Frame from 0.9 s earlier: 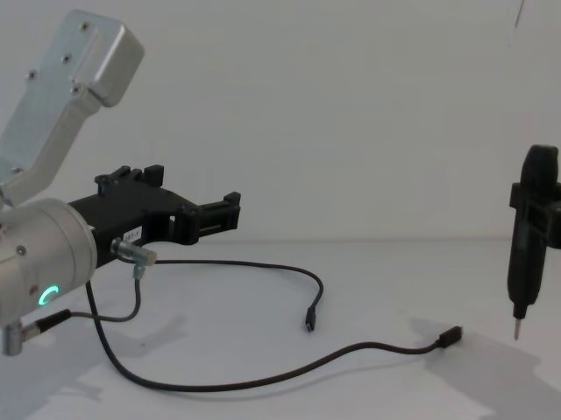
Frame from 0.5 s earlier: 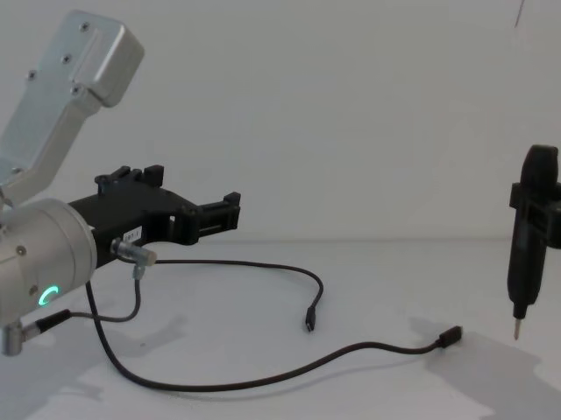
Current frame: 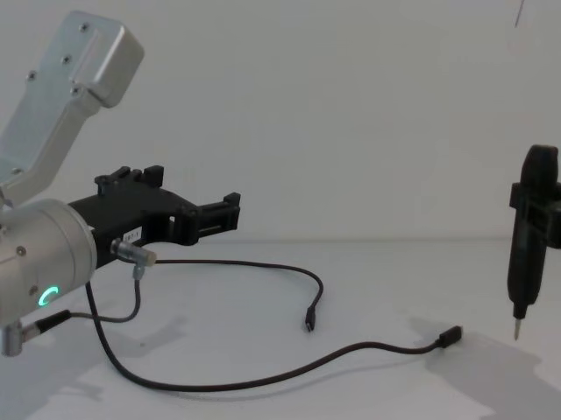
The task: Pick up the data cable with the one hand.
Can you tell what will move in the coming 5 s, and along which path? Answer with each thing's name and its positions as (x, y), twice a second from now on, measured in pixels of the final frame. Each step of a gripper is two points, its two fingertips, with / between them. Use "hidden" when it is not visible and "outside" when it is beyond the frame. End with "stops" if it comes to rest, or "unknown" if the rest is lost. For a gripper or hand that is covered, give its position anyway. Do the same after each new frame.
black electric screwdriver: (530, 234) (530, 234) (530, 234) (530, 234) (530, 234) (530, 234) (530, 234) (530, 234) (530, 234) (533, 213) (538, 178)
left gripper: (234, 209)/(155, 178) (238, 210)/(160, 177) (268, 213)/(195, 178) (320, 235)/(251, 206) (369, 266)/(307, 240) (406, 307)/(353, 280) (419, 336)/(373, 307) (417, 358)/(378, 328) (405, 361)/(380, 337) (396, 355)/(381, 337) (390, 343)/(381, 332)
right gripper: (516, 196)/(550, 194) (516, 196)/(550, 194) (516, 196)/(550, 194) (516, 196)/(550, 194) (516, 196)/(550, 194) (516, 196)/(550, 194) (516, 196)/(550, 194) (516, 196)/(550, 194) (516, 196)/(550, 194) (520, 174)/(553, 174) (526, 138)/(557, 140)

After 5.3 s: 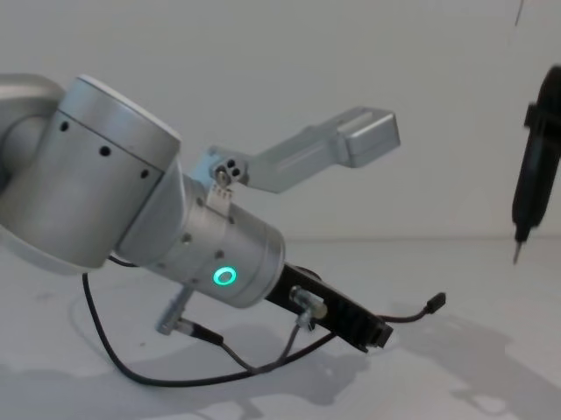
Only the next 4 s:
black data cable: (240, 321) (238, 311) (235, 301) (234, 296) stops
black electric screwdriver: (541, 157) (539, 119) (538, 80) (527, 76) (509, 94) (492, 113) (487, 119) stops
left gripper: (386, 335)/(381, 329) (377, 309)/(372, 302) (368, 282)/(363, 274) (364, 270)/(359, 262) (364, 267)/(358, 260) stops
right gripper: (530, 116)/(559, 119) (534, 74)/(559, 77) (538, 31)/(559, 36) (528, 27)/(550, 32) (510, 48)/(534, 53) (493, 69)/(518, 74) (487, 75)/(512, 81) stops

